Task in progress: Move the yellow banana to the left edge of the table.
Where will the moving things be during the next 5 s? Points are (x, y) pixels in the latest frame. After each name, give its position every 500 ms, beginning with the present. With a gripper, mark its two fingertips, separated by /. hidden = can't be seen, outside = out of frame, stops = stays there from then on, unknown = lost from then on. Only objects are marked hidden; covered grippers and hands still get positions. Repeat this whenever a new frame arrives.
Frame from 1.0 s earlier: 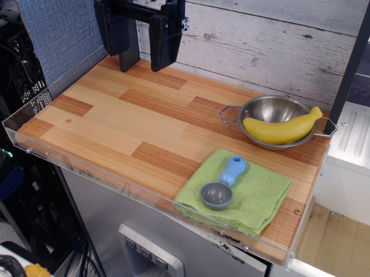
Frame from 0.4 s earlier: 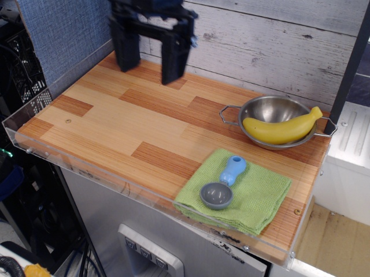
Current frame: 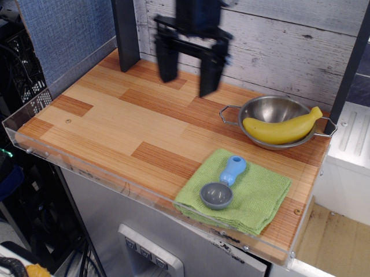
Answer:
yellow banana: (282, 129) (282, 129) (282, 129) (282, 130) (282, 131) (274, 134) (224, 116) (164, 93) (104, 70) (87, 75) (70, 81)
steel bowl with handles: (277, 122) (277, 122) (277, 122) (278, 123) (279, 127) (275, 131) (274, 132) stops
black robot gripper: (168, 80)/(205, 95) (222, 93)/(258, 114) (238, 96)/(273, 115) (254, 111)/(290, 131) (260, 125)/(294, 146) (260, 134)/(288, 152) (213, 117)/(241, 132) (156, 93)/(185, 107) (99, 70)/(128, 83) (83, 75)/(110, 86) (66, 80)/(91, 90)

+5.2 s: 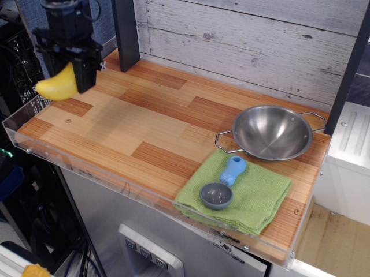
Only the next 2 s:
yellow banana: (64, 83) (64, 92) (68, 98) (80, 100) (92, 102)
black robot gripper: (60, 82)/(84, 92) (57, 92)/(82, 101) (57, 93)/(83, 101) (59, 80)/(89, 88) (61, 67)/(96, 74)

